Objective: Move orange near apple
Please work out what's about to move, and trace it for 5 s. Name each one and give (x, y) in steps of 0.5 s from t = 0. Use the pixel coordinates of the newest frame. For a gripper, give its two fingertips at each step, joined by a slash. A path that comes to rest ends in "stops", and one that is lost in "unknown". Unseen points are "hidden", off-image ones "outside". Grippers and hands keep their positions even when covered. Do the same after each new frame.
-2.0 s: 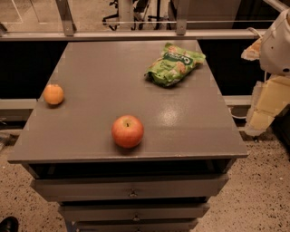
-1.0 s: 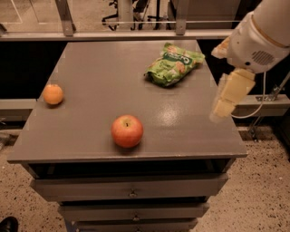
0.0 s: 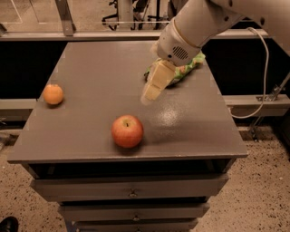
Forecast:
robot gripper: (145, 103)/(152, 50) (131, 101)/(138, 49) (121, 99)/(129, 48) (112, 99)/(121, 47) (100, 98)/(110, 47) (97, 99)/(107, 49) (84, 99)/(96, 52) (73, 98)/(87, 52) (64, 99)/(78, 53) (56, 103)/(71, 58) (47, 110)/(65, 65)

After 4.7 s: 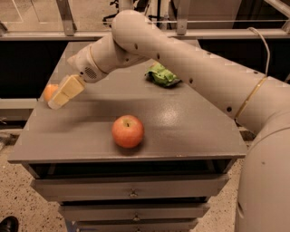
orange: (53, 94) (53, 94) (53, 94) (54, 94) (58, 93) (65, 87) (74, 80) (80, 75) (89, 72) (115, 65) (138, 68)
robot gripper: (52, 106)/(68, 61) (45, 111)/(63, 68) (43, 110)/(56, 77) (44, 105)/(52, 85) (50, 102)/(55, 86) (56, 95)/(62, 80) (65, 89)/(71, 73) (71, 84)/(77, 68) (80, 80)/(86, 64) (106, 74)/(112, 58) (129, 76)/(134, 60)

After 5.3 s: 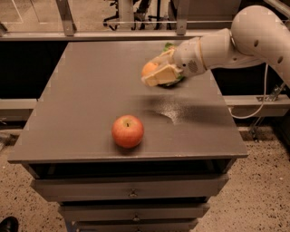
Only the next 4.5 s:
orange: (152, 72) (162, 84) (168, 99) (162, 108) (155, 116) (152, 116) (154, 112) (152, 112) (156, 112) (156, 112)
robot gripper: (144, 81)/(148, 64) (156, 93)/(159, 75) (164, 109)/(163, 91) (159, 118)/(155, 99) (154, 126)/(147, 108) (156, 129)/(143, 105) (168, 135)/(143, 93) (170, 133)/(144, 90) (173, 131)/(146, 87) (184, 116)/(162, 70)

